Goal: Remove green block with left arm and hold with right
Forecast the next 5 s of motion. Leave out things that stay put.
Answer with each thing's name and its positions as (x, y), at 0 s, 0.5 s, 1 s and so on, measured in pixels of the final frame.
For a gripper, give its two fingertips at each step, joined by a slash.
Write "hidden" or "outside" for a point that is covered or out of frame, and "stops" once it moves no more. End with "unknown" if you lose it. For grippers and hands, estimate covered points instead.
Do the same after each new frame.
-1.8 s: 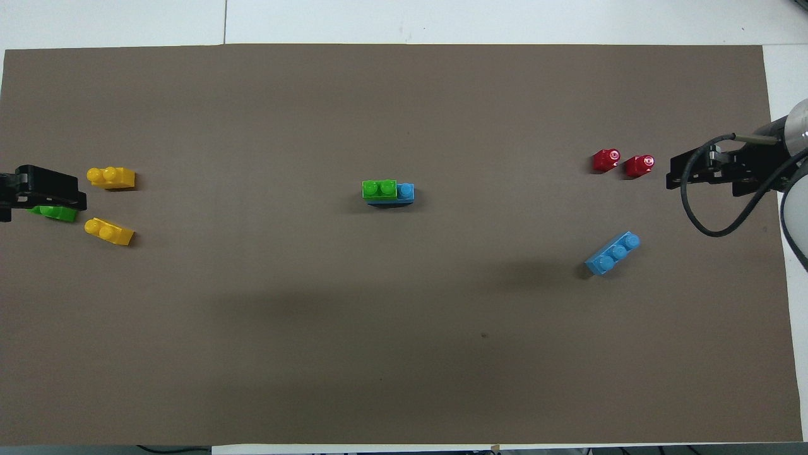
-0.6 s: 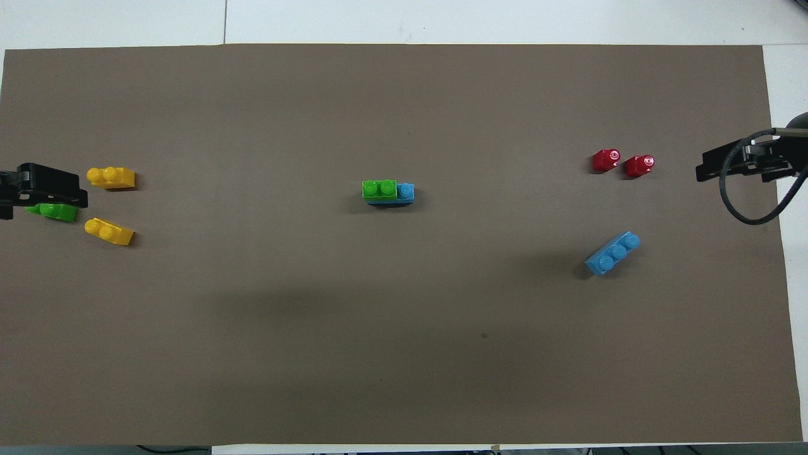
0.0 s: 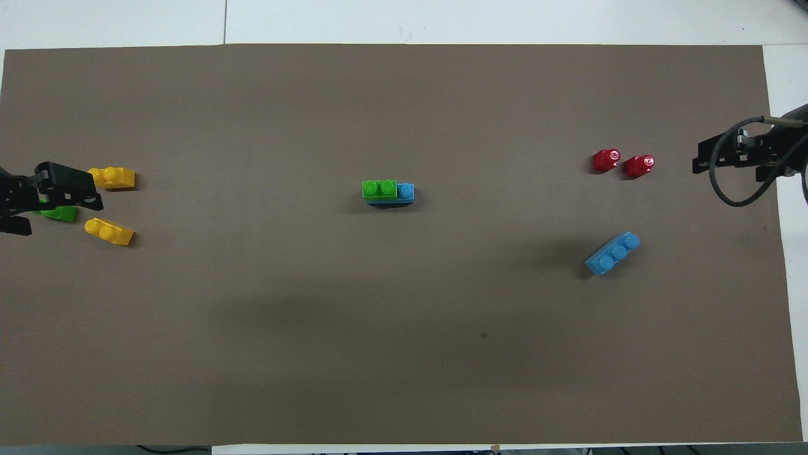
robot's left gripper: (93, 201)/(24, 225) (158, 204)/(101, 244) (206, 192)/(176, 251) (251, 201)/(233, 262) (289, 190)/(280, 246) (306, 175)/(301, 229) (318, 164)/(325, 216) (335, 156)/(343, 205) (340, 149)/(349, 197) stops
robot's right gripper: (758, 173)/(698, 166) (704, 198)/(665, 152) (668, 195)/(645, 140) (611, 155)/(603, 99) (564, 134)/(562, 79) (523, 145)/(520, 92) (485, 163)/(480, 114) (460, 165)/(456, 117) (437, 165)/(434, 117) (415, 172)/(412, 125) (413, 184)/(411, 139)

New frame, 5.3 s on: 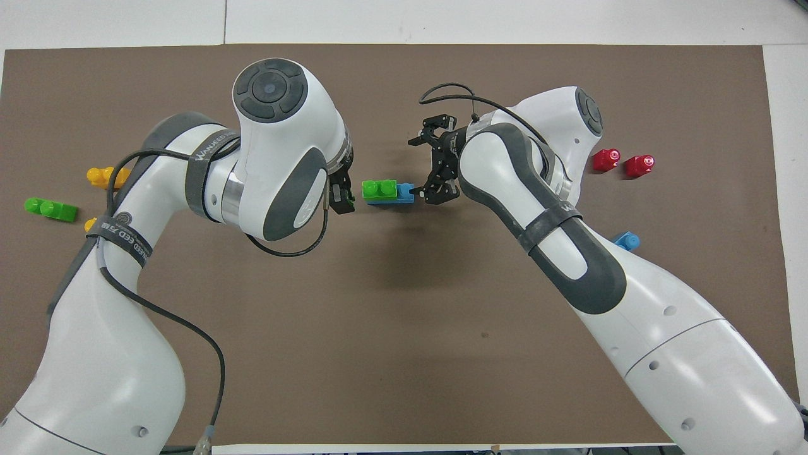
robot's left gripper: (338, 148)/(347, 196) (337, 149)/(349, 196) (350, 152)/(363, 199) (360, 153)/(372, 200) (363, 156)/(375, 202) (365, 157)/(377, 203) (364, 157)/(376, 203) (363, 155)/(375, 200) (362, 160)/(374, 203) (367, 173)/(371, 189) (367, 172)/(370, 189)
robot's right gripper: (413, 193)/(411, 149) (411, 202)/(408, 158) (398, 204)/(397, 161) (398, 202)/(398, 163) (395, 194)/(394, 175) stops

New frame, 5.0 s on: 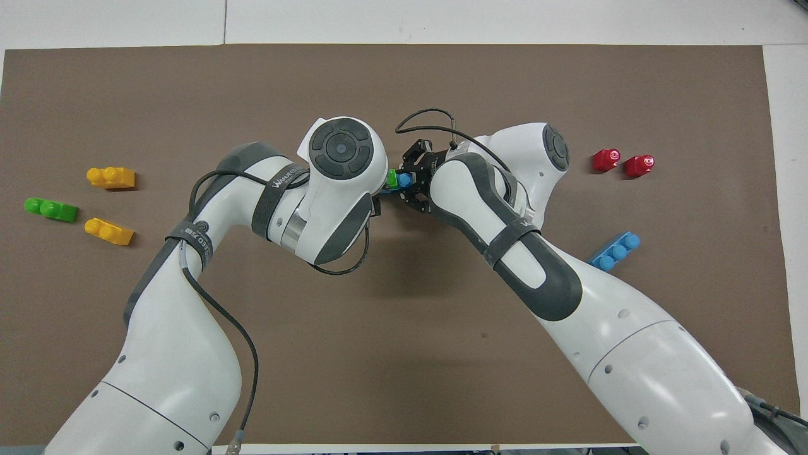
green block: (381, 181) (364, 165) (321, 168) (279, 170) (190, 182) (168, 200) (165, 201) (160, 197) (165, 194) (170, 194) (172, 195)
long blue block: (389, 185) (388, 183) (390, 179) (407, 165) (512, 166) (563, 189) (586, 202) (590, 207) (587, 209) stops
robot's left gripper: (367, 172)/(370, 189) (351, 158)/(356, 177) (308, 159)/(310, 179) (231, 156)/(227, 177) (170, 167)/(161, 186) (162, 185)/(154, 202) (158, 186)/(151, 202) (150, 182)/(142, 198) (159, 178)/(151, 193) (165, 180)/(157, 194) (167, 179)/(156, 198)
robot's right gripper: (395, 190)/(394, 174) (395, 190)/(395, 174) (397, 187)/(396, 171) (437, 166)/(435, 148) (529, 174)/(526, 155) (567, 196)/(562, 179) (591, 207)/(586, 191) (593, 211)/(587, 195) (592, 214)/(586, 197) (598, 222)/(586, 188) (604, 218)/(589, 174)

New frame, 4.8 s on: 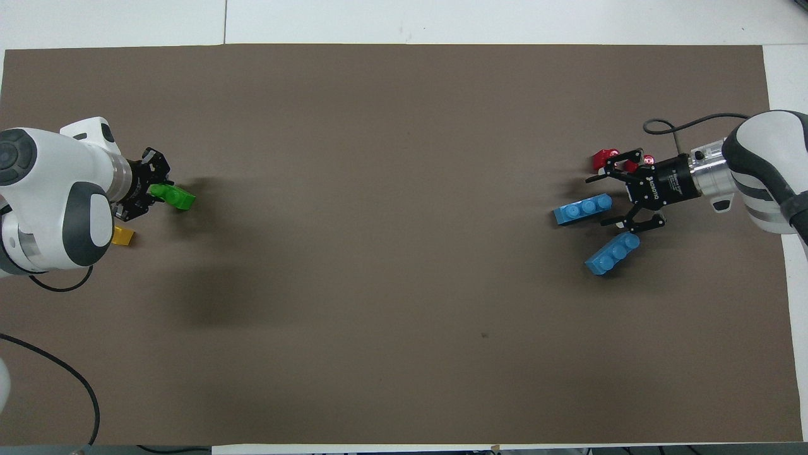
robot's left gripper: (166, 181)/(158, 196) (168, 169)/(148, 207) (138, 158)/(104, 196) (103, 158)/(53, 191) (82, 192)/(18, 215) (64, 191)/outside (71, 199)/outside stops
robot's right gripper: (601, 220)/(587, 181) (610, 208)/(592, 163) (653, 184)/(621, 144) (768, 146)/(714, 114) (801, 153)/(734, 141) (792, 173)/(724, 170) (765, 174)/(697, 169) (774, 174)/(703, 170) (784, 174)/(711, 170) (784, 175)/(711, 172) (771, 180)/(701, 172)

